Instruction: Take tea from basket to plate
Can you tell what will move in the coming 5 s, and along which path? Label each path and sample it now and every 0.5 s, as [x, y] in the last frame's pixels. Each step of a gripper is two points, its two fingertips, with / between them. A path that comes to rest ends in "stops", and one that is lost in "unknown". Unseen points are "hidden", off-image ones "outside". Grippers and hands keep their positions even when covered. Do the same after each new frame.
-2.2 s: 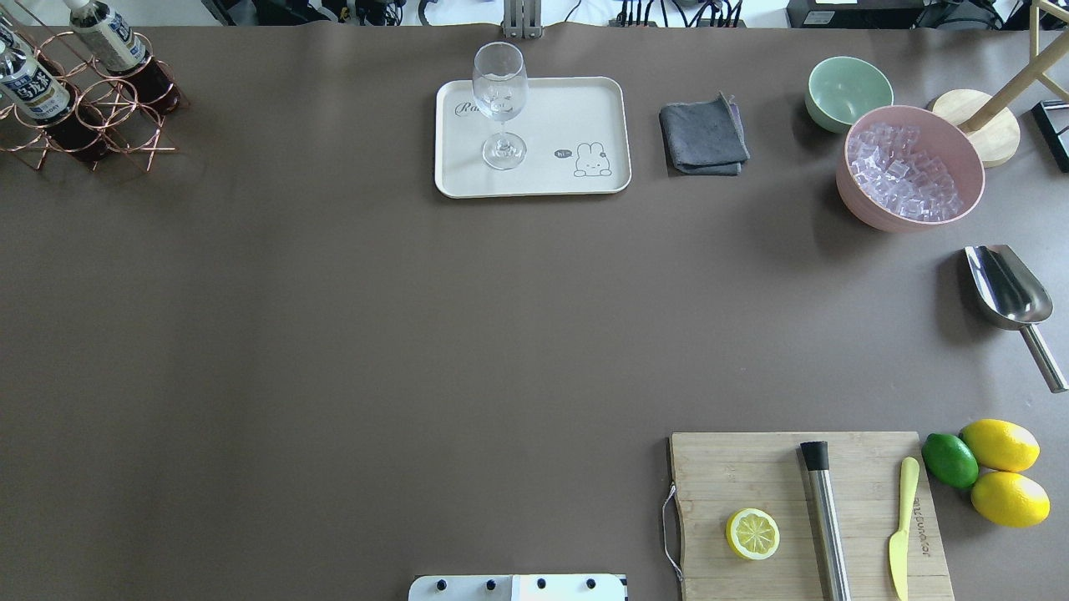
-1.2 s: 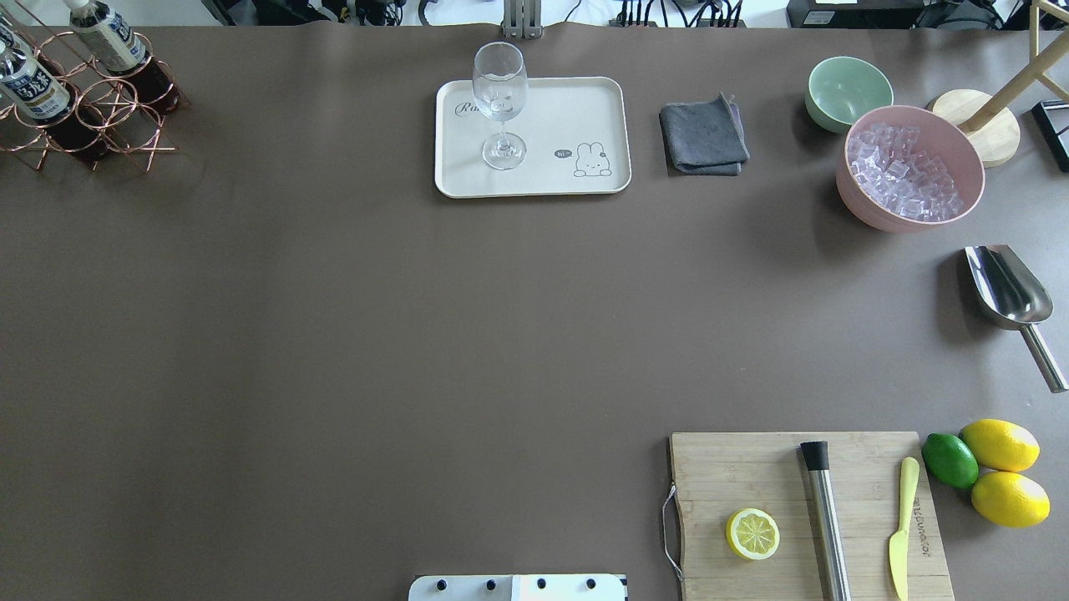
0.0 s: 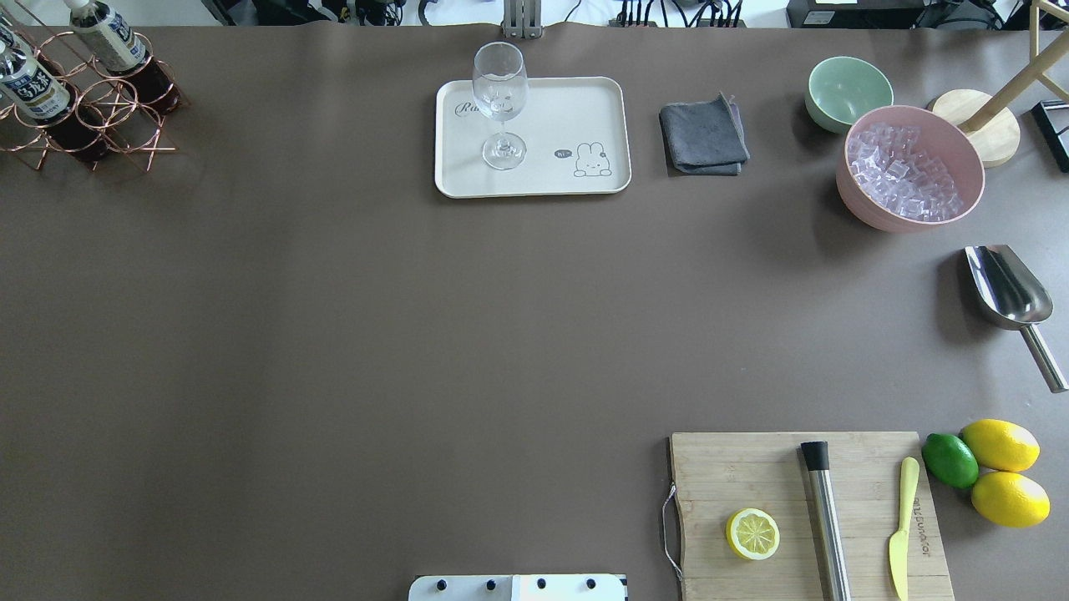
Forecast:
robot's right gripper: outside outside outside outside [1034, 144]/outside [978, 139]/[1015, 100] [904, 144]/[934, 91] [806, 151]/[835, 89] [758, 182]/[777, 110] [739, 206]/[753, 132] [737, 206]/[750, 131]

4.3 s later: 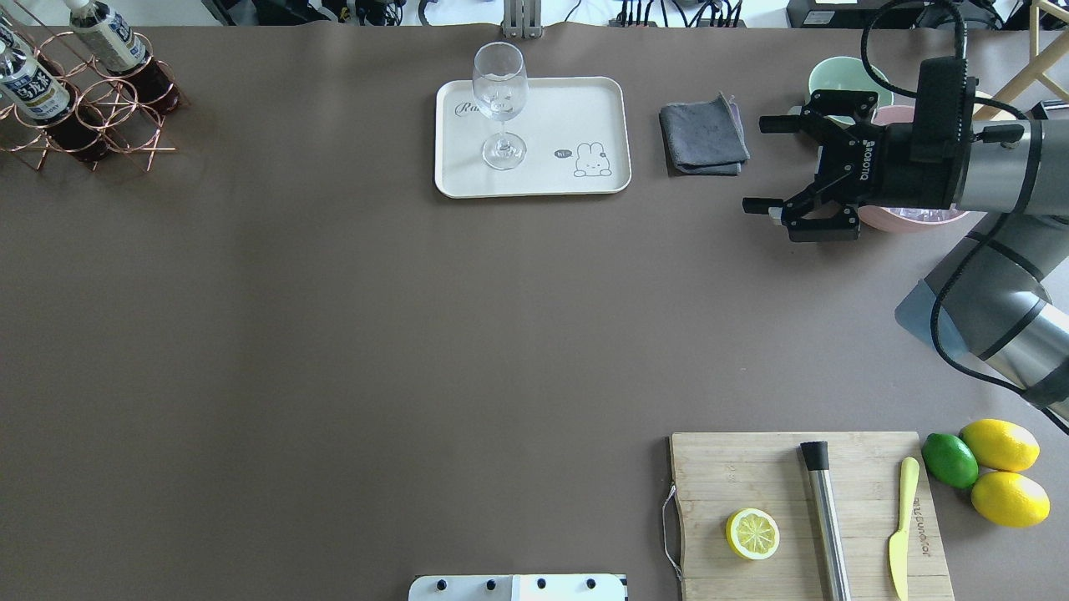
copper wire basket: [80, 100] [86, 96] [93, 91] [112, 148] [193, 207] [300, 289] [420, 299] [518, 313] [530, 327] stops
tea bottle with white cap: [125, 57] [133, 49] [141, 41] [176, 101] [264, 149] [369, 234] [484, 248] [576, 264] [588, 277] stops
tea bottle with white cap: [48, 100] [53, 97] [58, 94] [79, 157] [181, 222] [295, 311] [415, 325] [512, 341] [524, 355] stops
tea bottle with white cap: [20, 60] [22, 53] [23, 46] [39, 96] [118, 161] [223, 251] [344, 265] [439, 281] [450, 294] stops
robot's left gripper: outside outside outside outside [74, 99]/[74, 77] [258, 206]/[257, 186] [426, 234]/[425, 213] [500, 251]/[497, 230] [516, 269]/[512, 248] [522, 285]/[519, 264] [527, 290]/[524, 268]
robot's right gripper: [744, 199]/[759, 125] [737, 207]/[750, 132] [737, 207]/[750, 133] [742, 209]/[754, 135] [750, 215]/[762, 139] [754, 217]/[765, 142] [775, 231]/[785, 155] [785, 237]/[795, 161] [785, 237]/[796, 161] [785, 238]/[795, 162] [760, 245]/[767, 171]

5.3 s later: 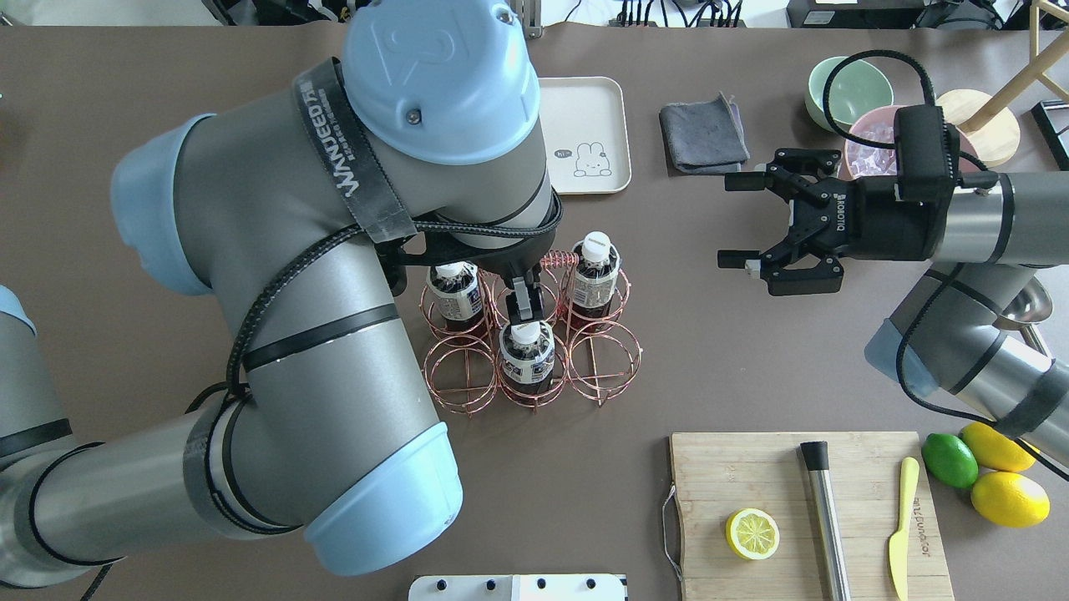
copper wire basket: [531, 332] [531, 332] [531, 332] [531, 332] [530, 333] [527, 334] [521, 334] [526, 337] [526, 337] [527, 321] [505, 295]
tea bottle with white cap: [593, 280] [593, 280] [593, 280] [593, 280] [593, 280] [593, 280] [592, 280] [586, 277] [586, 261] [612, 188] [626, 118]
tea bottle with white cap: [528, 361] [528, 362] [528, 362] [528, 362] [526, 362] [523, 362] [518, 360] [519, 364] [521, 364] [521, 348] [499, 321]
tea bottle with white cap: [456, 296] [456, 297] [456, 297] [456, 297] [454, 298] [450, 298] [445, 297] [444, 310] [444, 305] [445, 288] [423, 263]
robot's left gripper: [528, 291]/[524, 270] [526, 293]/[523, 272] [528, 297]/[524, 276] [529, 299]/[526, 278] [529, 299]/[525, 278] [527, 297]/[523, 275] [513, 292]/[509, 270] [505, 289]/[501, 267] [504, 288]/[501, 266] [503, 285]/[499, 263] [463, 235]/[458, 213]
robot's right gripper: [717, 255]/[722, 183] [641, 277]/[650, 209] [599, 275]/[613, 208] [591, 271]/[607, 205] [582, 269]/[597, 209] [583, 254]/[590, 230] [588, 256]/[594, 233] [579, 248]/[586, 225] [575, 224]/[583, 200] [607, 141]/[615, 117] [629, 55]/[641, 30]

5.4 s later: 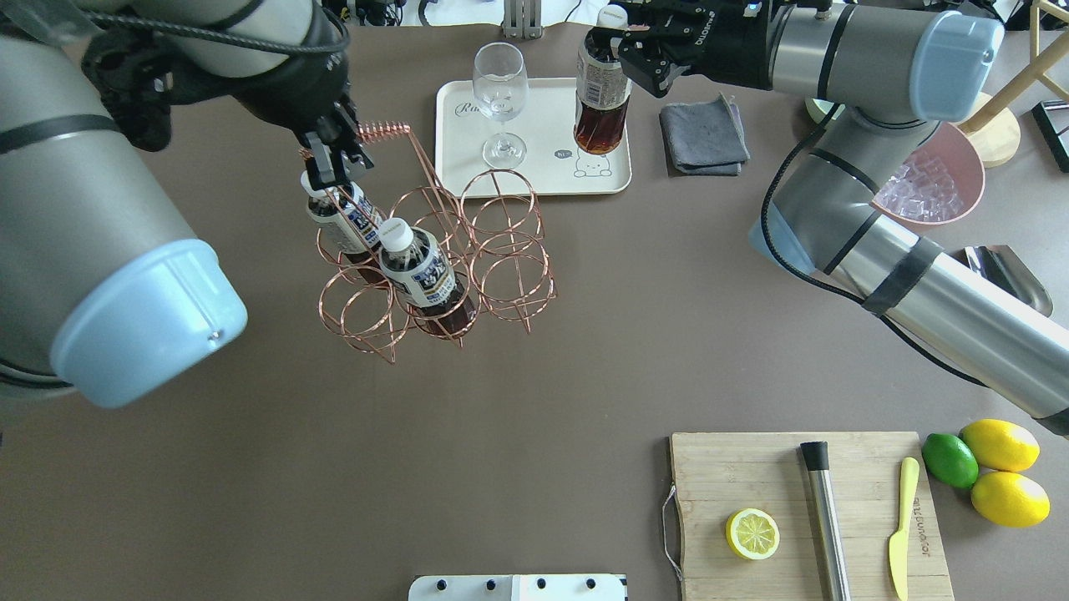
copper wire basket: [434, 255] [284, 197] [225, 180] [147, 117] [126, 103] [105, 89] [91, 83] [95, 93] [99, 103] stops
tea bottle with white cap: [603, 85] [579, 99] [585, 124] stops
tea bottle with white cap: [428, 282] [274, 221] [204, 201] [131, 132] [101, 115] [71, 99] [52, 91] [58, 99] [64, 107] stops
tea bottle with white cap: [349, 225] [206, 163] [159, 139] [85, 67] [59, 57] [34, 47] [19, 42] [26, 48] [34, 54] stops
robot's left gripper: [363, 171]/[359, 149] [178, 122]/[177, 101] [104, 77]/[107, 58] [33, 17]/outside outside outside outside outside outside outside outside
robot's right gripper: [595, 30]/[608, 8] [563, 52]/[578, 33] [571, 85]/[584, 67] [569, 90]/[583, 71] [562, 99]/[597, 55] [563, 89]/[598, 39] [593, 94]/[626, 39] [683, 149]/[713, 101] [853, 244]/[870, 196] [990, 316]/[1011, 283] outside

